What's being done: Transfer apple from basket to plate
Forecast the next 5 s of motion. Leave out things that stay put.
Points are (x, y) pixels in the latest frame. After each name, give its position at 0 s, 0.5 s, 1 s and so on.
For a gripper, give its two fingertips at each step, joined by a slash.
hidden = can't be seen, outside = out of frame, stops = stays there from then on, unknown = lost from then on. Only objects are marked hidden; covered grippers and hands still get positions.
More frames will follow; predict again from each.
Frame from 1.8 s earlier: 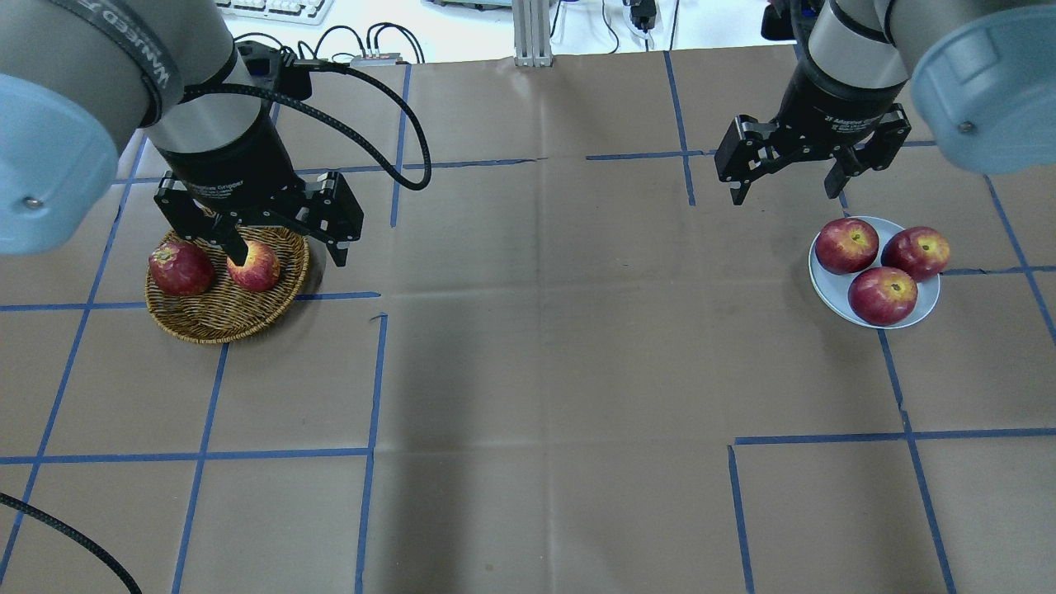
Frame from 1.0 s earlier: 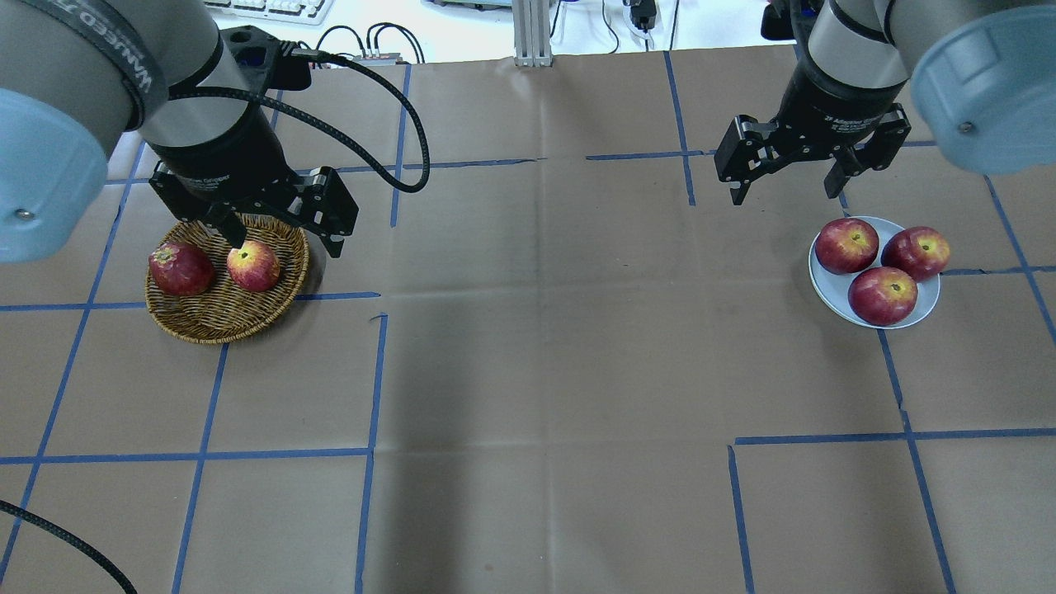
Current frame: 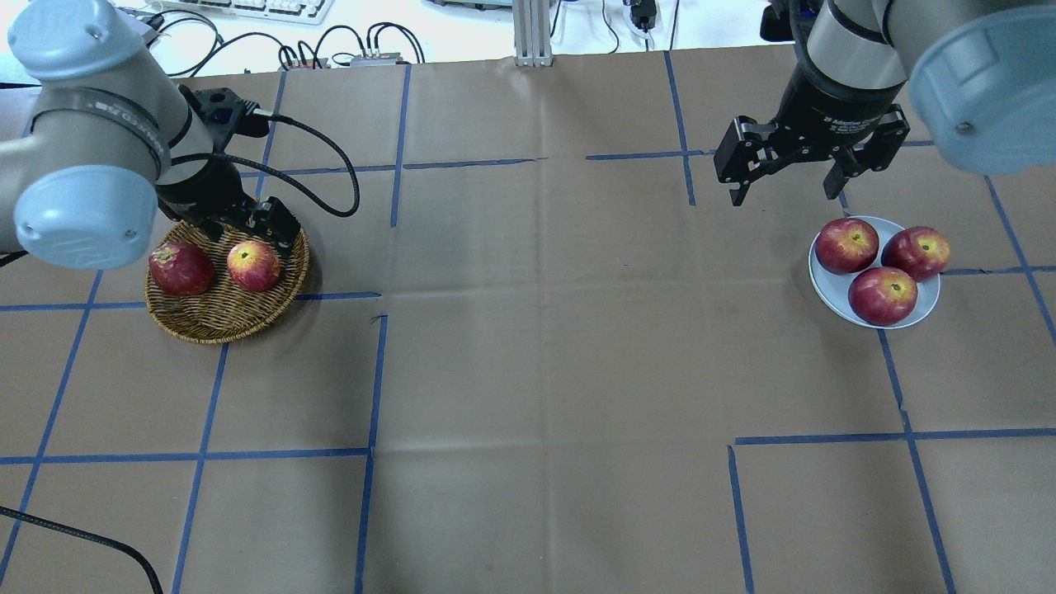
red-yellow apple: (252, 266) (252, 266) (252, 266) (252, 266) (252, 266) (283, 259) (331, 248) (386, 250) (448, 269) (504, 280) (537, 280)
robot's left gripper: (222, 236)/(282, 251) (210, 246)/(265, 259) (223, 252)/(275, 264) (236, 254)/(285, 265) (241, 258)/(282, 268) (239, 252)/(275, 260) (291, 235)/(330, 240) (381, 246)/(422, 249) (437, 268)/(478, 270) (486, 271)/(526, 271) (518, 272)/(558, 271)

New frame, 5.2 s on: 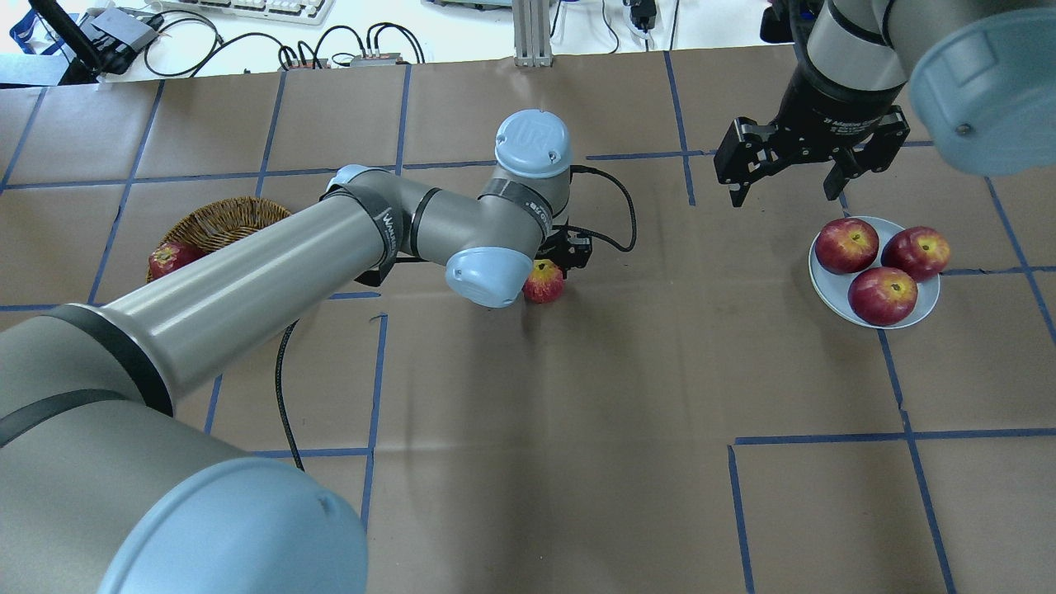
red-yellow apple: (543, 279) (543, 276) (543, 276) (543, 276) (543, 276) (543, 276) (543, 276) (543, 276) (548, 271) (569, 210) (716, 166)
robot's left gripper: (520, 271)/(561, 271) (510, 248)/(568, 247) (441, 200)/(510, 203) (337, 191)/(418, 197) (274, 201)/(364, 210) (255, 227)/(348, 238) (236, 248)/(330, 264) stops
robot's right gripper: (739, 197)/(825, 192) (739, 197)/(825, 192) (740, 197)/(826, 192) (745, 197)/(832, 190) (665, 200)/(746, 196) (562, 225)/(629, 225) (528, 248)/(587, 248) (524, 268)/(579, 267) (532, 267)/(568, 266) (550, 206)/(584, 204) (705, 161)/(741, 156)

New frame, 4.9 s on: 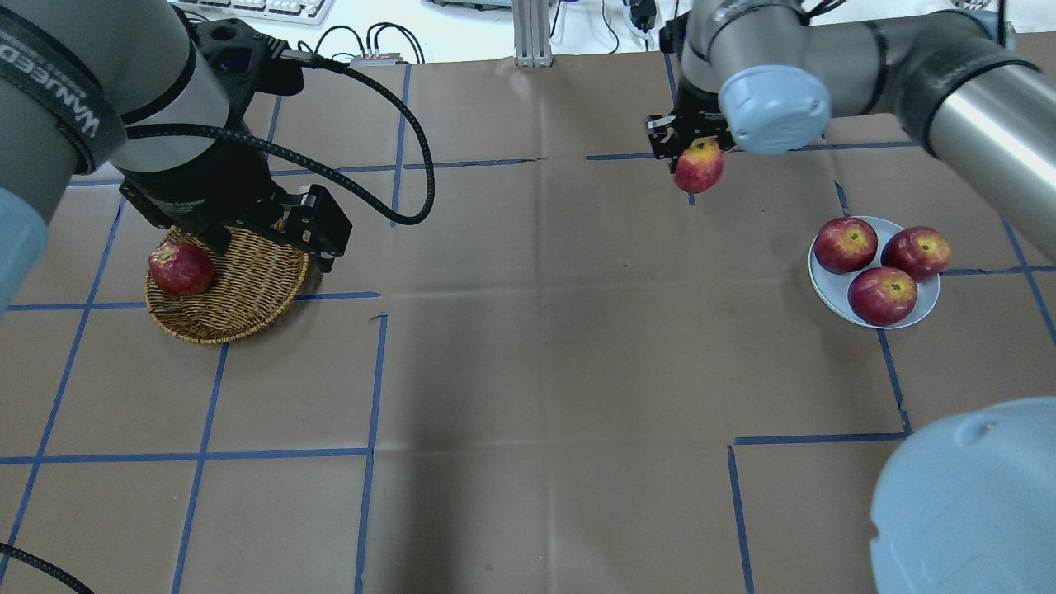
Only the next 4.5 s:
red-yellow apple: (698, 165) (819, 170) (901, 223) (912, 240) stops
robot's right gripper: (680, 163)/(715, 158) (831, 179)/(866, 173) (892, 221)/(925, 216) (885, 243)/(918, 238) (882, 241)/(917, 236) (880, 228)/(941, 219) (863, 186)/(933, 174) (781, 175)/(868, 173) (735, 185)/(825, 186) (725, 202)/(812, 200)

